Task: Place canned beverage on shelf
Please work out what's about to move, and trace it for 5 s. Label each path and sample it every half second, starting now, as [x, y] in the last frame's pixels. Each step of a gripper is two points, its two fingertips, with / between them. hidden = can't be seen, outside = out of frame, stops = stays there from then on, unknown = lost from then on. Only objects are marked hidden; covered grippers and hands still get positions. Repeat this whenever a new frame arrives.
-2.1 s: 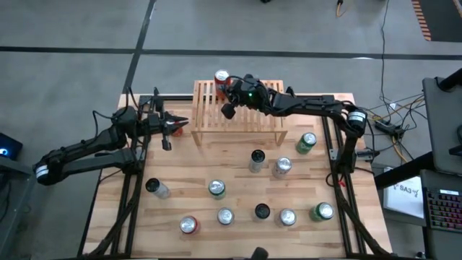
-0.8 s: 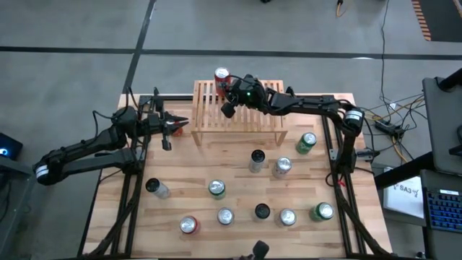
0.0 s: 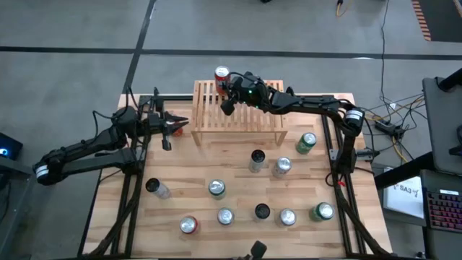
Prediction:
robot's left gripper: [188, 119]/[188, 121] [188, 119]/[188, 121] [188, 119]/[188, 121] [190, 130]/[190, 132] [198, 145]/[197, 147] [210, 152]/[209, 153] [210, 148]/[209, 150] [213, 146]/[212, 148] stops
robot's right gripper: [223, 88]/[223, 88] [224, 86]/[224, 86] [219, 93]/[219, 93] [226, 123]/[226, 123] [239, 152]/[239, 152] [256, 164]/[256, 163] [269, 170]/[269, 170] [267, 193]/[267, 193] [267, 207]/[267, 207] [258, 210]/[258, 205] [261, 223]/[260, 204]

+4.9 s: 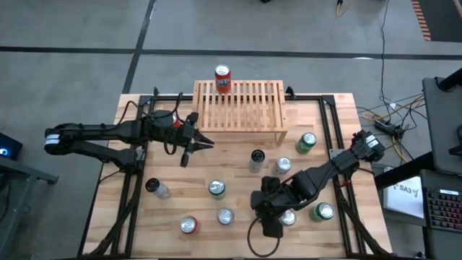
tall silver can with black lid: [261, 212] [261, 212] [261, 212] hidden hidden [248, 183] [253, 136] [253, 122] [250, 128] [244, 133] [242, 132]
robot's left gripper: [214, 144]/[213, 146] [214, 144]/[214, 146] [214, 143]/[214, 145] [214, 143]/[214, 145] [214, 143]/[214, 145] [213, 143]/[213, 145] [211, 142]/[211, 144] [214, 141]/[214, 143] [231, 129]/[231, 142] [239, 129]/[239, 146] [239, 132]/[239, 144]
robot's right gripper: [260, 223]/[259, 205] [264, 220]/[263, 202] [262, 221]/[262, 203] [260, 221]/[261, 204] [258, 214]/[260, 202] [250, 176]/[253, 163] [252, 125]/[256, 115] [255, 121]/[259, 110] [250, 136]/[251, 123] [244, 138]/[245, 125] [242, 140]/[243, 126]

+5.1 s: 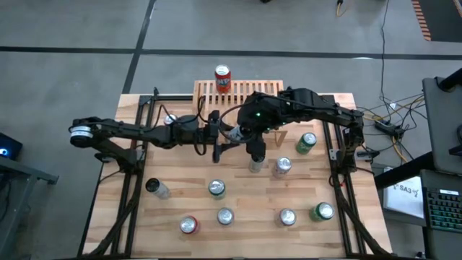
tall silver can with black lid: [242, 132] [222, 131] [204, 131] [197, 133] [206, 132] [211, 129] [216, 128] [217, 129] [219, 127] [219, 127] [233, 101]
robot's left gripper: [239, 131]/[239, 144] [223, 128]/[224, 142] [212, 131]/[212, 144] [206, 133]/[205, 146] [213, 129]/[213, 142] [215, 126]/[218, 139] [224, 126]/[226, 139] [224, 127]/[226, 139] [224, 124]/[227, 136] [223, 121]/[227, 138] [209, 116]/[214, 135]
robot's right gripper: [239, 141]/[241, 124] [245, 133]/[245, 115] [223, 149]/[220, 134] [219, 153]/[217, 138] [213, 143]/[214, 128] [213, 137]/[216, 120] [211, 137]/[215, 120] [213, 137]/[216, 121] [213, 134]/[216, 118] [215, 129]/[218, 116] [227, 103]/[232, 91]

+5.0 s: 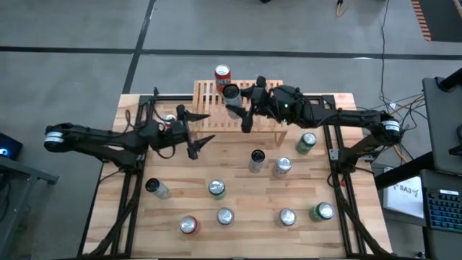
tall silver can with black lid: [233, 101] [244, 102] [253, 110] stops
robot's left gripper: [209, 116]/[214, 135] [197, 117]/[202, 133] stops
robot's right gripper: [227, 103]/[232, 91] [239, 103]/[244, 94] [247, 110]/[252, 100] [248, 111]/[252, 101] [249, 109]/[255, 100] stops

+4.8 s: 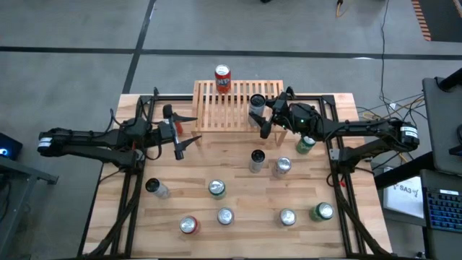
tall silver can with black lid: [256, 110] [256, 110] [256, 110] [256, 110] [256, 109] [255, 108] [254, 106] [253, 105] [253, 105] [254, 101] [254, 98]
robot's right gripper: [249, 112]/[256, 100] [251, 107]/[259, 94] [253, 102]/[260, 88] [253, 124]/[256, 117] [263, 121]/[263, 120] [259, 115]/[259, 115] [259, 111]/[259, 111] [252, 118]/[252, 118] [251, 116]/[251, 116] [253, 111]/[253, 111] [252, 112]/[252, 112]

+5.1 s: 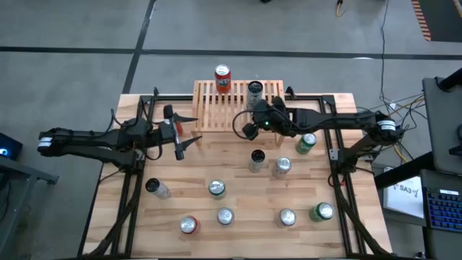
tall silver can with black lid: [254, 97] [254, 97] [254, 97] [255, 96] [254, 95] [254, 93] [254, 90] [254, 89] [256, 88] stops
robot's right gripper: [250, 112]/[250, 112] [247, 108]/[247, 108] [248, 108]/[248, 108] [257, 108]/[257, 108] [259, 102]/[259, 102] [253, 106]/[253, 106] [252, 103]/[252, 103] [245, 99]/[245, 99] [247, 93]/[247, 93] [247, 96]/[247, 96] [255, 96]/[255, 96]

